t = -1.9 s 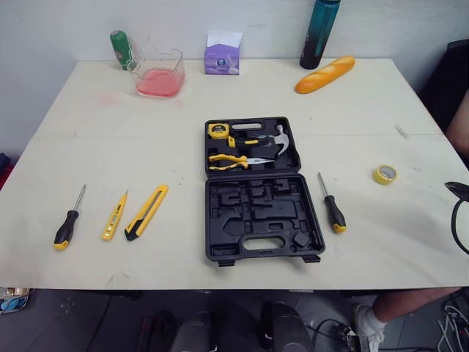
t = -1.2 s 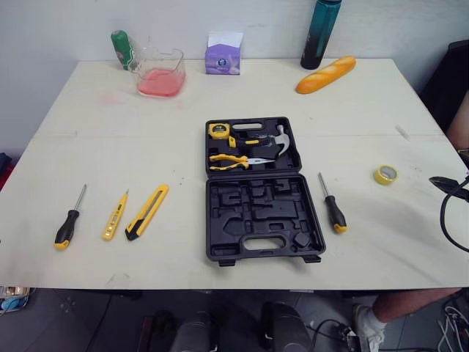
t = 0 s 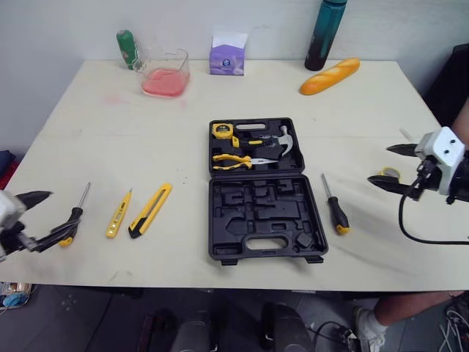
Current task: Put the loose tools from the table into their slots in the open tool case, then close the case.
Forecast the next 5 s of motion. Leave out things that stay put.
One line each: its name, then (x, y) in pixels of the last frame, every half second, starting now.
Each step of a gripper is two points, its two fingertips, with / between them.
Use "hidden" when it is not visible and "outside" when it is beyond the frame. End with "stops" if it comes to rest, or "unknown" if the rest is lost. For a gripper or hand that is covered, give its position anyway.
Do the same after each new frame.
black tool case: (262, 189) (267, 190) (264, 189) (260, 192) (256, 195) (253, 197) (244, 203) (241, 206) (243, 207) (241, 207) (239, 207)
black and yellow screwdriver: (73, 219) (83, 214) (75, 217) (75, 217) (74, 217) (74, 217) (74, 217) (75, 217) (76, 216) (73, 218) (70, 220)
left gripper: (54, 193)/(81, 221) (141, 178)/(153, 193) (198, 180)/(199, 183) (200, 181)/(201, 185) (202, 183)/(203, 187) (204, 185)/(204, 188) (197, 187)/(197, 191) (190, 192)/(191, 195) (152, 188)/(154, 191) (46, 198)/(48, 200) outside
right gripper: (367, 179)/(386, 149) (333, 179)/(336, 172) (315, 179)/(317, 175) (308, 181)/(309, 178) (301, 184)/(302, 180) (295, 186)/(295, 183) (289, 193)/(290, 189) (287, 195)/(287, 191) (328, 180)/(329, 176) (418, 186)/(418, 183) (437, 190)/(438, 188)

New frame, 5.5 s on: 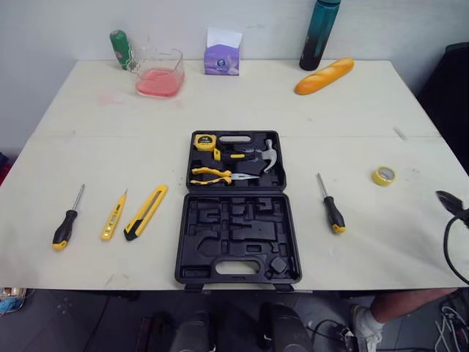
black tool case: (237, 208) (239, 208) (240, 208) (239, 208) (239, 207) (240, 207) (241, 207) (242, 207) (245, 207) stops
black and yellow screwdriver: (67, 221) (69, 220) (70, 220) (69, 220) (69, 219) (72, 209) (74, 200) (111, 193) (196, 189) (219, 194) (232, 198)
black and yellow screwdriver: (332, 208) (334, 209) (335, 209) (334, 209) (334, 209) (335, 209) (336, 210) (337, 210) (340, 210) stops
yellow voltage tester pen: (114, 217) (115, 216) (116, 216) (115, 216) (115, 216) (116, 216) (117, 215) (119, 214) (121, 213) stops
yellow utility knife: (145, 213) (147, 212) (148, 211) (147, 212) (147, 212) (148, 211) (149, 211) (150, 210) (152, 209) stops
left gripper: outside outside (20, 233)/(54, 238) (38, 231)/(73, 234) (55, 228)/(87, 230) (63, 220)/(86, 222) (72, 211)/(84, 215) (109, 200)/(113, 207) (188, 186)/(187, 199) (211, 191)/(210, 200) (225, 195)/(224, 201)
right gripper: (435, 193)/(437, 191) (374, 192)/(384, 169) (327, 196)/(339, 158) (303, 209)/(308, 164) (283, 219)/(284, 168) (283, 219)/(284, 169) (284, 219)/(284, 170) (293, 218)/(296, 171) (315, 215)/(325, 175) (314, 225)/(325, 185) (312, 230)/(325, 190)

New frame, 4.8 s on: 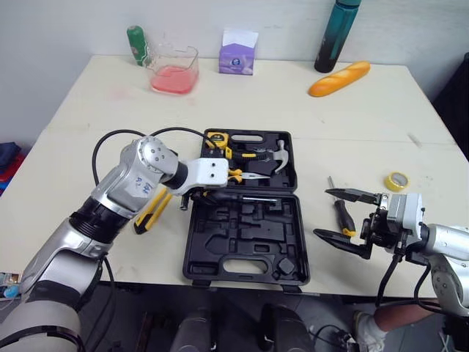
black and yellow screwdriver: (232, 197) (232, 199) (232, 199) (230, 199) (226, 200) (226, 200) (226, 200) (227, 201) (228, 204) stops
left gripper: (225, 194)/(224, 200) (226, 196)/(224, 202) (225, 196)/(224, 202) (225, 194)/(223, 204) (227, 194)/(224, 212) (231, 194)/(229, 206) (236, 195)/(235, 201) (238, 196)/(238, 199) (239, 199)/(239, 202) (205, 189)/(211, 201) (102, 182)/(126, 204)
right gripper: (313, 231)/(325, 191) (311, 229)/(324, 189) (308, 229)/(322, 188) (302, 226)/(315, 185) (302, 225)/(315, 185) (303, 223)/(318, 184) (305, 221)/(320, 183) (306, 221)/(322, 184) (306, 223)/(322, 186) (337, 212)/(359, 179) (407, 198)/(433, 169)

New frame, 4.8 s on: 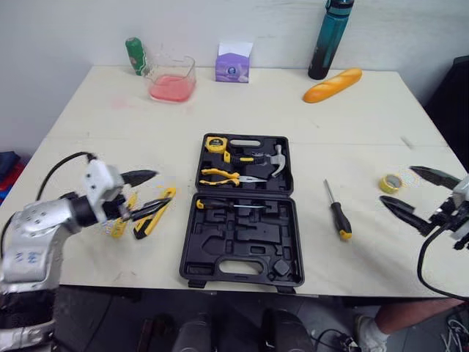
black tool case: (243, 210) (239, 210) (233, 209) (233, 209) (237, 210) (239, 208) (238, 208) (237, 208) stops
black and yellow screwdriver: (226, 205) (221, 206) (215, 207) (215, 207) (219, 207) (221, 205) (220, 205) (218, 205) stops
black and yellow screwdriver: (339, 214) (335, 211) (328, 209) (329, 209) (333, 211) (336, 210) (334, 208) (332, 196) (303, 202) (274, 209) (250, 214)
yellow voltage tester pen: (125, 215) (117, 219) (112, 223) (112, 223) (115, 222) (116, 219) (115, 219) stops
yellow utility knife: (155, 213) (149, 215) (143, 218) (144, 218) (147, 218) (149, 215) (147, 215) stops
left gripper: (158, 172)/(172, 198) (18, 196)/(56, 214) (33, 195)/(70, 214) (136, 184)/(156, 218) (194, 187)/(204, 228) (210, 190)/(218, 235) (215, 190)/(223, 238) (217, 192)/(222, 240) (193, 198)/(203, 241) (169, 204)/(184, 242) (150, 210)/(169, 244)
right gripper: (379, 197)/(410, 167) (450, 198)/(468, 172) (449, 197)/(468, 175) (396, 200)/(429, 184) (343, 221)/(373, 209) (322, 225)/(350, 216) (331, 224)/(342, 218) (332, 212)/(342, 205) (305, 214)/(312, 206) (278, 216)/(281, 208) (256, 217)/(257, 209)

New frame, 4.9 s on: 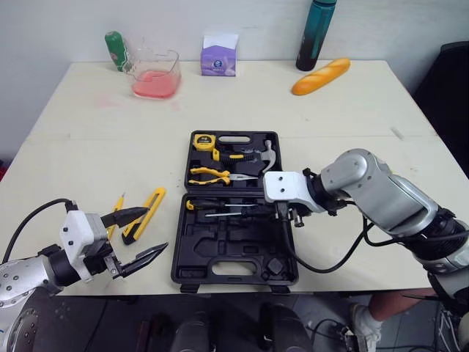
left gripper: (150, 209)/(169, 243) (151, 212)/(169, 246) (153, 212)/(171, 247) (161, 209)/(179, 247) (165, 209)/(181, 249) (163, 215)/(179, 255) (161, 216)/(177, 255) (159, 214)/(176, 252) (131, 206)/(152, 241) (70, 206)/(95, 232) (26, 219)/(43, 240)
right gripper: (256, 217)/(257, 209) (254, 218)/(255, 209) (255, 218)/(255, 209) (262, 214)/(263, 191) (244, 214)/(246, 205) (238, 216)/(239, 212) (237, 218)/(237, 213) (237, 217)/(238, 212) (278, 200)/(283, 187) (351, 178)/(366, 153) (387, 178)/(413, 156)

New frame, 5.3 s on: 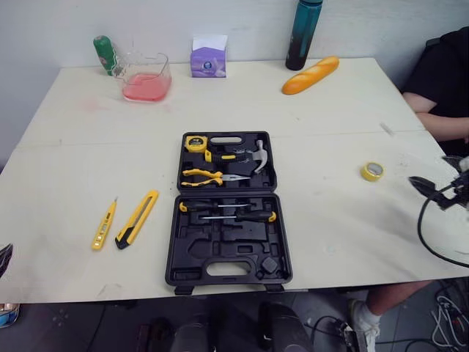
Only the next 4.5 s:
black tool case: (228, 208) (231, 208) (233, 208) (233, 208) (232, 208) (232, 208) (232, 208) (230, 208) (237, 208) (237, 208)
black and yellow screwdriver: (210, 206) (213, 206) (215, 205) (215, 205) (214, 205) (214, 205) (213, 206) (212, 206) (219, 205) (219, 205)
yellow voltage tester pen: (105, 225) (108, 223) (112, 221) (111, 221) (111, 221) (110, 221) (109, 221) (108, 221) (118, 191) (191, 208)
yellow utility knife: (137, 219) (141, 218) (143, 216) (143, 216) (142, 216) (142, 217) (142, 217) (140, 218) (147, 214) (147, 214)
left gripper: (0, 227)/(12, 244) (25, 217)/(58, 228) (64, 216)/(100, 224) (86, 215)/(119, 221) (95, 215)/(127, 220) (97, 219)/(129, 224) (98, 223)/(125, 227) (101, 227)/(115, 229) (111, 195)/(123, 203) (184, 205)/(188, 218)
right gripper: (408, 178)/(441, 157) (357, 182)/(376, 152) (315, 203)/(321, 162) (297, 211)/(301, 167) (290, 210)/(294, 166) (287, 209)/(291, 164) (288, 211)/(291, 165) (290, 217)/(293, 172) (307, 224)/(310, 180) (328, 246)/(333, 200)

